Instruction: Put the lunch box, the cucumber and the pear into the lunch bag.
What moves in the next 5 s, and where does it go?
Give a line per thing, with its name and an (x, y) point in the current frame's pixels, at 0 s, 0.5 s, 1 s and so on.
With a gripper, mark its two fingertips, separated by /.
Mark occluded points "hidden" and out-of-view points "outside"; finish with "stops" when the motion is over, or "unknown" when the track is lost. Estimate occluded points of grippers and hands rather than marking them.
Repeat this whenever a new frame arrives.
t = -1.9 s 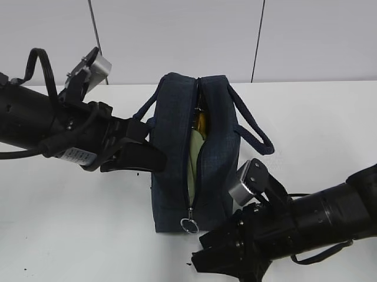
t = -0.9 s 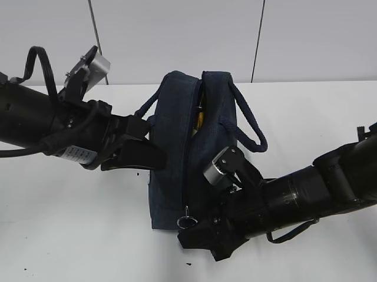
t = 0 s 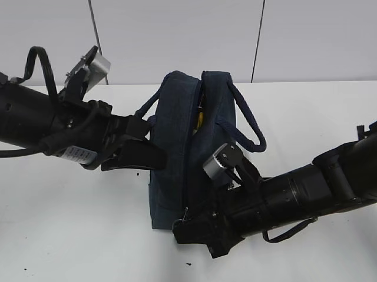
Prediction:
robot's left gripper: (166, 162)/(166, 162) (164, 166)/(169, 165) (156, 172)/(172, 170) (158, 173)/(172, 170) (161, 172)/(174, 170) (161, 170)/(179, 167) (164, 181)/(182, 177) (165, 181)/(181, 177) (165, 177)/(177, 173) (168, 176)/(176, 174) (172, 179)/(172, 178)
robot's right gripper: (175, 234)/(175, 234) (188, 235)/(189, 235) (195, 221)/(195, 221) (198, 206)/(198, 206) (196, 182)/(196, 182) (201, 157)/(201, 157) (200, 150)/(200, 150) (198, 136)/(198, 136) (192, 117)/(192, 117) (182, 96)/(182, 96) (183, 85)/(183, 85)

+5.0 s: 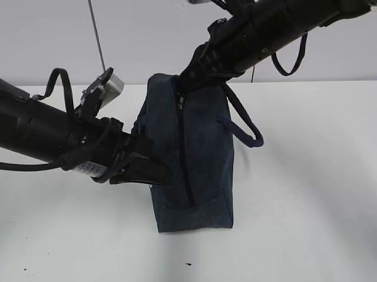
robot's left gripper: (172, 179)/(172, 178) (171, 179)/(171, 179) (170, 180)/(171, 180) (171, 180)/(171, 180) (171, 182)/(171, 182) (171, 186)/(172, 186) (151, 170)/(166, 167) (127, 118)/(142, 106) (137, 66)/(151, 54) (158, 79)/(172, 69) (168, 90)/(171, 89)
robot's right gripper: (183, 85)/(183, 85) (185, 77)/(186, 77) (195, 56)/(195, 56) (198, 51)/(198, 51) (195, 57)/(195, 57) (192, 69)/(192, 69) (192, 69)/(192, 69) (192, 69)/(192, 69) (191, 68)/(191, 68) stops

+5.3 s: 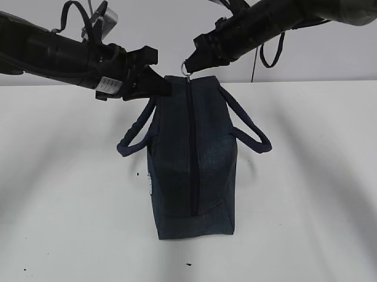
navy lunch bag: (193, 157) (196, 157) (200, 153) (202, 153) (202, 153) (199, 153) (196, 153) stops
robot's left gripper: (171, 92)/(172, 91) (177, 90)/(178, 89) (185, 82)/(185, 82) (186, 81)/(187, 80) (186, 80)/(186, 80) (180, 80)/(182, 80) (168, 72)/(180, 66) (109, 39)/(123, 36) (20, 35)/(41, 37) outside outside
robot's right gripper: (190, 68)/(190, 68) (200, 63)/(201, 63) (199, 69)/(199, 69) (204, 85)/(205, 85) (204, 90)/(204, 90) (201, 62)/(209, 65) (226, 50)/(239, 52) outside/(272, 1) outside outside outside

